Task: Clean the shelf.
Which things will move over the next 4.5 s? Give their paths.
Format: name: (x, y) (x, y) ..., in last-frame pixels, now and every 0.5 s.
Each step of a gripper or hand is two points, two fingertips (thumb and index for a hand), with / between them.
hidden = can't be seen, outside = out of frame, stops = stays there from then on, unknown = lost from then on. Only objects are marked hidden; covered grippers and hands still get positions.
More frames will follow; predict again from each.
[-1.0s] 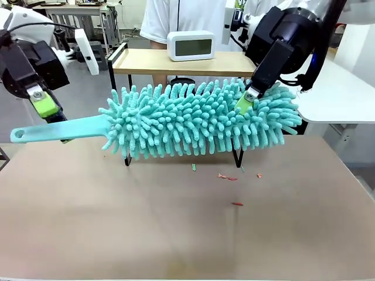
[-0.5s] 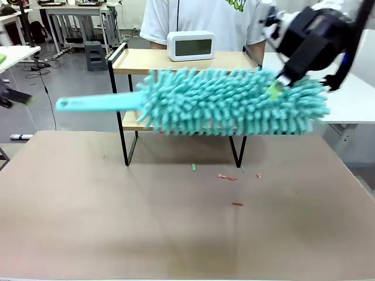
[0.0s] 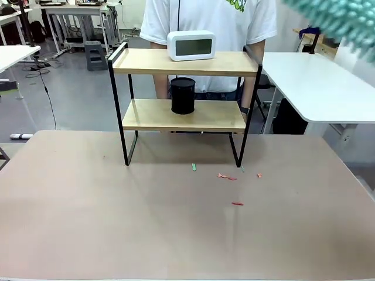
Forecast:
turquoise microfiber duster: (335, 16) (353, 73) (348, 95) (349, 93) (349, 92) (317, 71) (263, 38) (229, 23) (210, 21) (190, 19)
human hand on the right: outside outside (254, 109)/(257, 115) (303, 81)/(305, 89) (315, 72)/(306, 82) outside outside outside outside outside
robot's left gripper: outside/(18, 85) outside/(15, 84) outside/(15, 84) outside/(15, 84) outside/(15, 84) outside/(15, 84) outside/(19, 86) (109, 105)/(122, 137) (104, 101)/(118, 133) (103, 102)/(117, 134)
robot's right gripper: outside outside outside outside outside outside outside (325, 115)/(331, 77) (335, 117)/(341, 78) (335, 118)/(342, 80)

